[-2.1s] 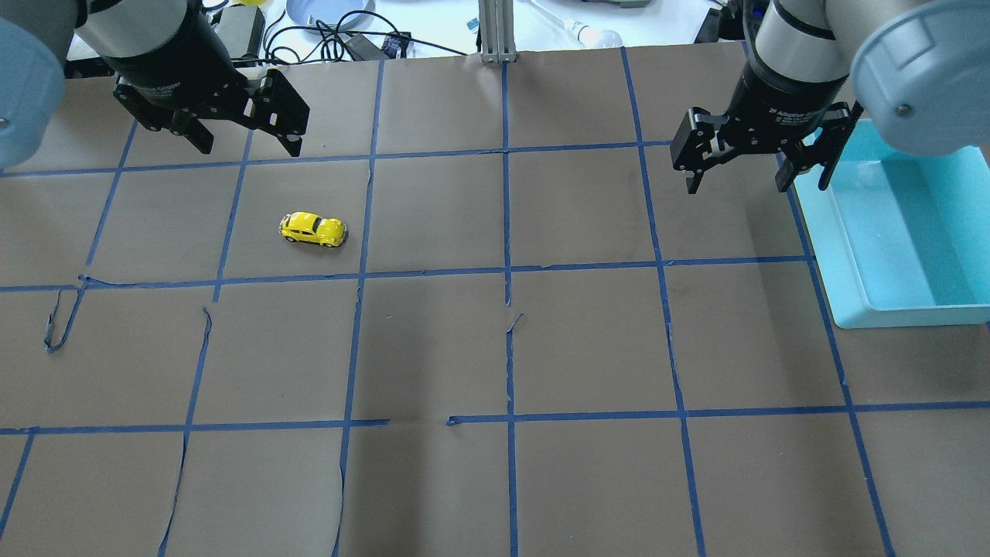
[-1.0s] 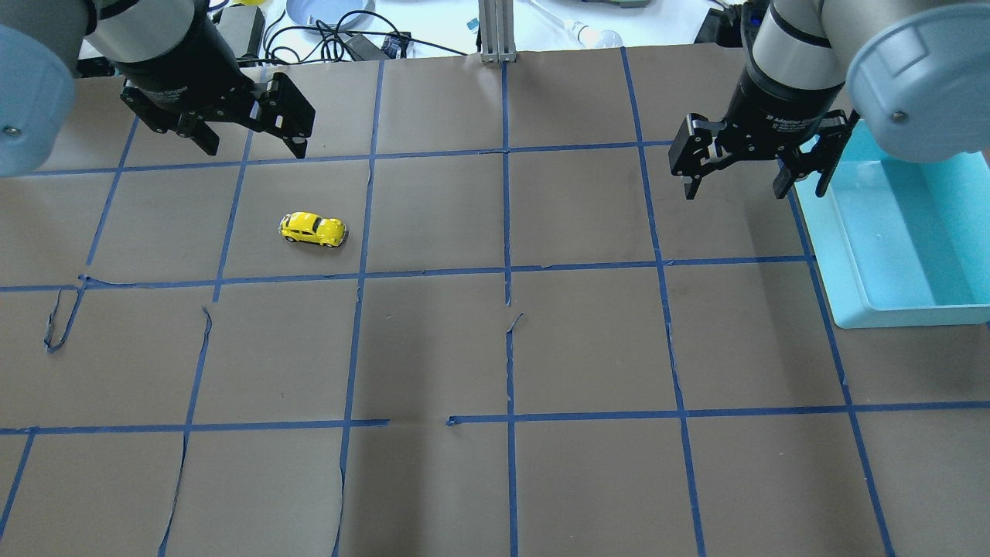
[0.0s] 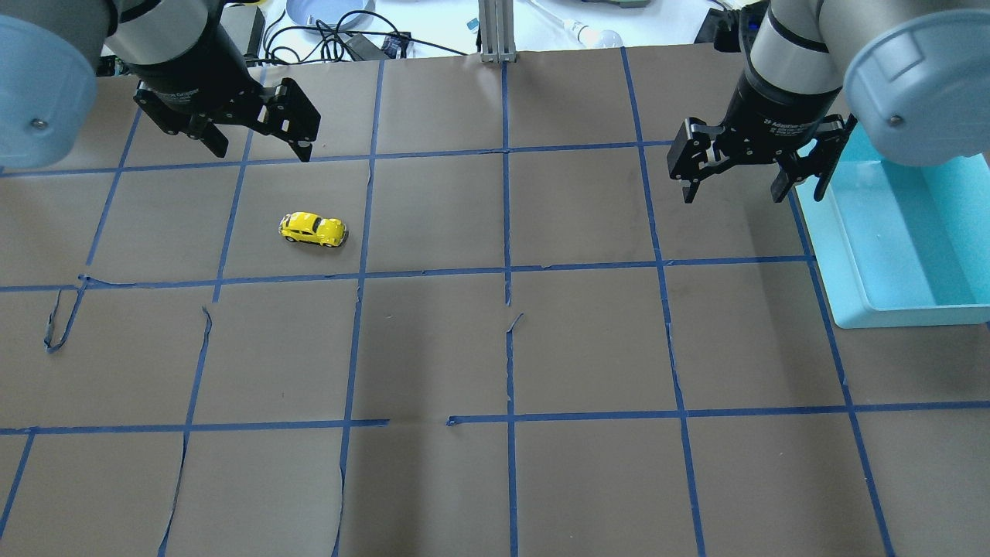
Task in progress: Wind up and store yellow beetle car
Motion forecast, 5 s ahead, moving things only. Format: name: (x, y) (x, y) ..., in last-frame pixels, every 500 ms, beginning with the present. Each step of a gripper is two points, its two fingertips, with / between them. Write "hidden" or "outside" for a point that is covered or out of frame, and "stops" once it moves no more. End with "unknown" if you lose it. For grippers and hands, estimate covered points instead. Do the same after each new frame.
robot's left gripper: (228, 152)/(306, 155) (233, 153)/(307, 157) (241, 148)/(308, 162) (272, 183)/(307, 223) (314, 202)/(313, 249) (330, 199)/(315, 239) (319, 199)/(305, 237) (315, 208)/(302, 245) (318, 213)/(305, 247) (319, 213)/(307, 246) (312, 220)/(305, 241)

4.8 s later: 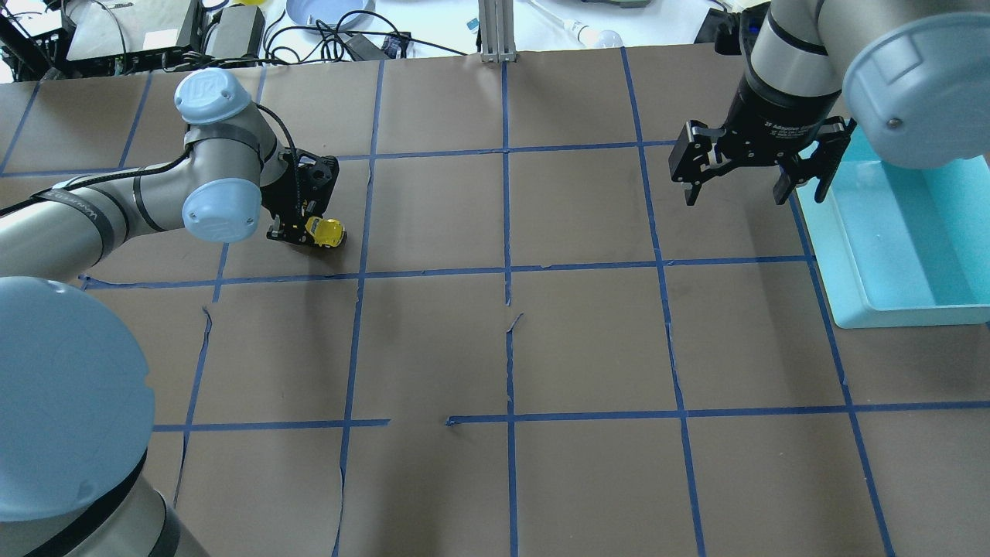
yellow beetle toy car: (312, 231) (291, 232) (263, 234) (237, 236) (218, 237) (266, 236) (462, 228) (657, 219) (734, 210) (749, 207) (749, 207)
robot's left gripper: (316, 220)/(309, 240) (296, 222)/(290, 243) (266, 225)/(261, 246) (235, 228)/(232, 248) (214, 230)/(209, 251) (205, 225)/(198, 255) (204, 207)/(196, 253) (250, 173)/(265, 216) (277, 149)/(328, 169) (218, 125)/(294, 132) (217, 159)/(298, 163)
robot's right gripper: (693, 199)/(774, 198) (693, 199)/(774, 198) (692, 200)/(773, 199) (691, 201)/(771, 200) (691, 201)/(772, 200) (690, 201)/(770, 200) (689, 201)/(769, 200) (690, 199)/(771, 198) (693, 197)/(772, 195) (714, 185)/(787, 175) (721, 164)/(769, 127)

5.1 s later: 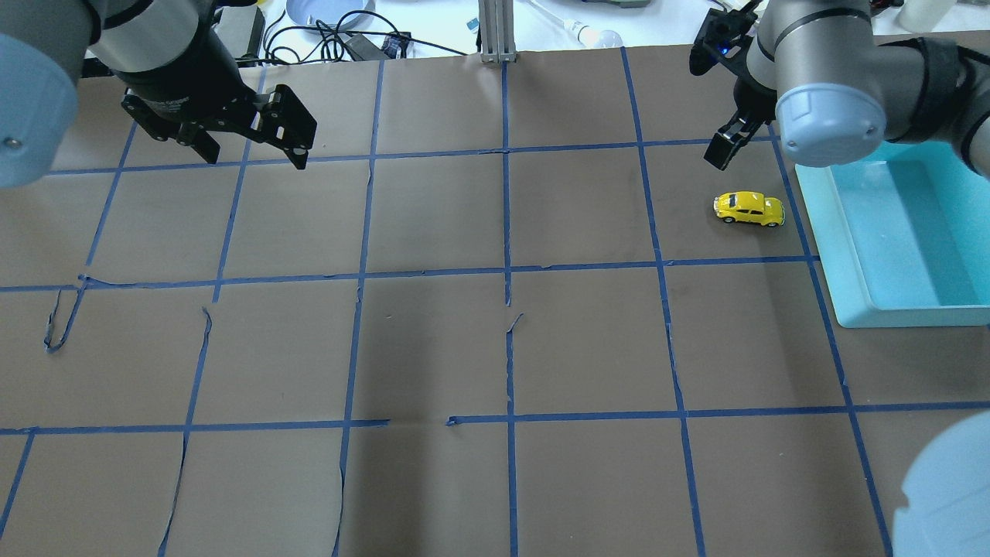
yellow beetle toy car: (749, 207) (749, 207) (749, 207) (748, 208) (747, 210) (746, 198) (764, 150) (852, 128) (916, 165) (902, 204) (889, 231)
robot's right gripper: (721, 163)/(764, 123) (744, 179)/(768, 135) (747, 200)/(767, 159) (741, 218)/(759, 180) (740, 230)/(753, 201) (740, 217)/(749, 198) (751, 154)/(762, 133) (862, 129)/(867, 106) (924, 181)/(923, 157) (908, 213)/(906, 191) (895, 240)/(892, 212)

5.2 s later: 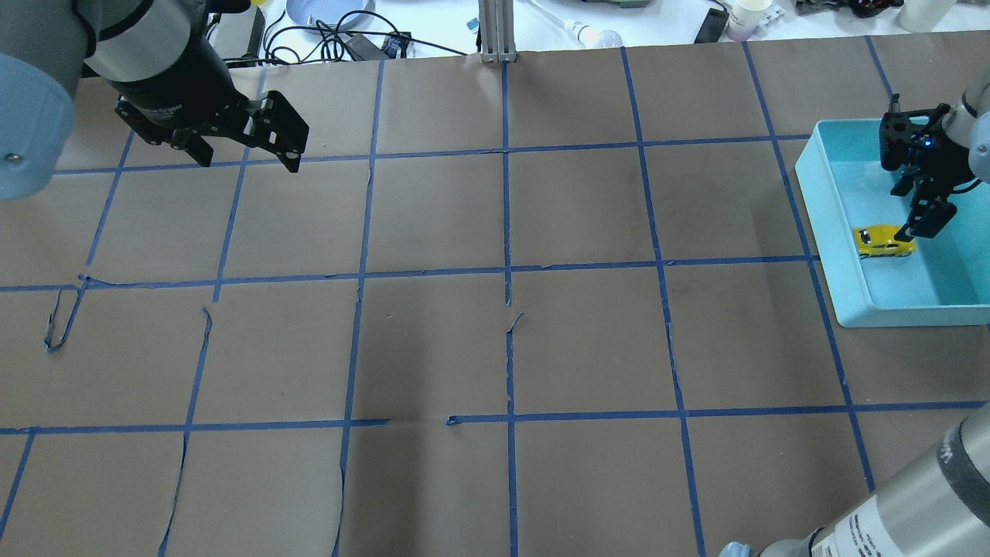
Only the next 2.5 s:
robot's right gripper: (902, 235)/(900, 197) (927, 202)/(936, 155) (857, 157)/(915, 126) (790, 137)/(872, 141) (734, 148)/(818, 162) (697, 159)/(781, 173)

